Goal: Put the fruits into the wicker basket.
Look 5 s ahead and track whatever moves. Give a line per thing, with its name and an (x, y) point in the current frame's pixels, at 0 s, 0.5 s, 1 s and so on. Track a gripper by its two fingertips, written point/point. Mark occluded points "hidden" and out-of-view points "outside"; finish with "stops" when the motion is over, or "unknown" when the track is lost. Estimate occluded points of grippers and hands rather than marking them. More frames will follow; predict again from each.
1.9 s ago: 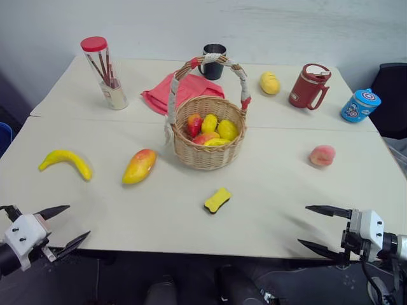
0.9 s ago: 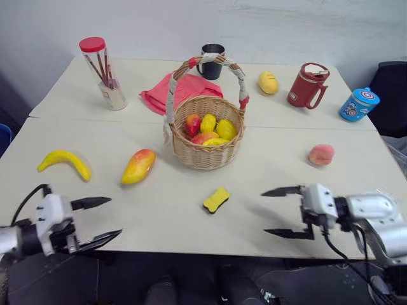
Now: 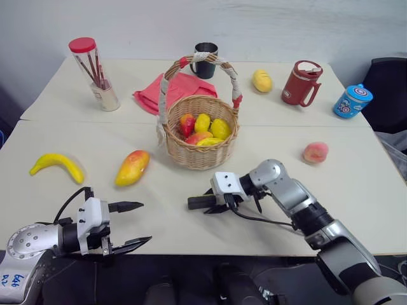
yellow and black sponge: (202, 202) (266, 191) (305, 189) (345, 187) (379, 184) (386, 197) (386, 194) (391, 197) (391, 195) (392, 191) (386, 187)
yellow banana: (58, 164) (68, 159) (64, 162) (59, 164) (57, 166) (67, 157) (64, 157) (81, 153) (148, 144) (207, 112) (210, 127)
red-yellow mango: (132, 168) (142, 165) (138, 167) (134, 168) (132, 169) (142, 165) (138, 165) (142, 163) (142, 164) (138, 164) (136, 165)
pink peach: (315, 152) (327, 158) (322, 155) (318, 153) (317, 151) (326, 159) (325, 157) (329, 159) (329, 157) (329, 154) (324, 151)
wicker basket: (200, 127) (211, 127) (206, 127) (201, 127) (200, 126) (211, 127) (208, 126) (212, 126) (211, 125) (209, 123) (205, 123)
left gripper: (144, 205)/(152, 237) (165, 191)/(175, 222) (128, 187)/(146, 212) (90, 184)/(117, 201) (27, 200)/(64, 202) (11, 196)/(25, 197) (59, 153)/(77, 152) (83, 155)/(100, 158) (143, 150)/(154, 161) (201, 118)/(207, 128) (171, 136)/(177, 155)
right gripper: (203, 194)/(203, 213) (259, 186)/(262, 199) (273, 177)/(270, 196) (286, 168)/(277, 193) (268, 170)/(258, 203) (237, 169)/(230, 210) (227, 165)/(220, 204) (241, 155)/(229, 189) (276, 156)/(259, 185) (289, 170)/(268, 194) (276, 168)/(257, 197)

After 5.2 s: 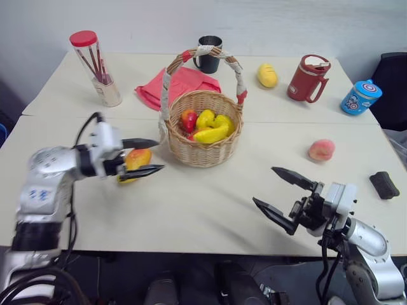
yellow and black sponge: (384, 185) (382, 186) (384, 189) (387, 192) (389, 193) (389, 192) (386, 190) (382, 188) hidden hidden hidden
yellow banana: (212, 133) (212, 134) (214, 134) (217, 134) (219, 134) (220, 135) (219, 134) (217, 134) (214, 134) (213, 134) (207, 134)
red-yellow mango: (135, 165) (134, 166) (136, 165) (140, 169) (174, 127) (195, 111) (192, 122) (187, 123) (184, 122) (183, 121) (179, 121)
pink peach: (322, 150) (321, 151) (323, 153) (325, 155) (328, 156) (328, 155) (324, 154) (320, 153) (318, 150) (313, 148) (266, 138)
wicker basket: (203, 123) (203, 124) (206, 124) (208, 125) (210, 125) (209, 125) (206, 125) (202, 126) (200, 125) (198, 125) (193, 124)
left gripper: (159, 143)/(165, 166) (131, 150)/(142, 171) (137, 151)/(150, 167) (143, 155)/(157, 168) (175, 109)/(190, 131) (198, 98)/(211, 125) (177, 136)/(186, 165) (150, 166)/(156, 198) (162, 166)/(170, 200) (165, 165)/(175, 198) (152, 161)/(166, 191)
right gripper: (271, 168)/(252, 198) (260, 161)/(243, 195) (246, 165)/(232, 203) (239, 167)/(227, 204) (255, 164)/(240, 197) (272, 161)/(253, 190) (321, 193)/(293, 211) (369, 217)/(334, 222) (333, 132)/(305, 141) (317, 131)/(298, 143) (259, 124)/(248, 138)

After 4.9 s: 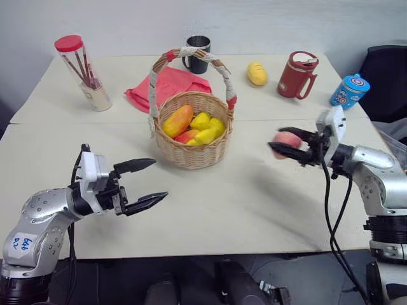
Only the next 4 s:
yellow banana: (207, 134) (207, 133) (203, 131) (198, 130) (211, 135) (225, 141) (294, 133) (307, 123) (310, 126)
red-yellow mango: (178, 121) (181, 121) (176, 120) (171, 120) (192, 121) (212, 121) (292, 114) (328, 112) (327, 114)
pink peach: (286, 144) (189, 113) (186, 120) (181, 131) (195, 131) (210, 132) (279, 120) (307, 108) (306, 109)
wicker basket: (193, 125) (196, 123) (192, 123) (187, 125) (207, 127) (227, 130) (299, 126) (317, 124) (319, 125)
left gripper: (156, 161)/(169, 193) (135, 161)/(154, 184) (133, 159)/(152, 183) (130, 158)/(150, 182) (134, 154)/(154, 179) (139, 150)/(157, 175) (151, 146)/(165, 170) (151, 148)/(165, 172) (141, 163)/(155, 187)
right gripper: (278, 130)/(268, 144) (184, 100)/(170, 116) (221, 97)/(207, 118) (265, 98)/(254, 122) (260, 106)/(252, 121) (255, 114)/(251, 121) (320, 110)/(315, 115) (332, 117)/(317, 125) (361, 133)/(336, 158)

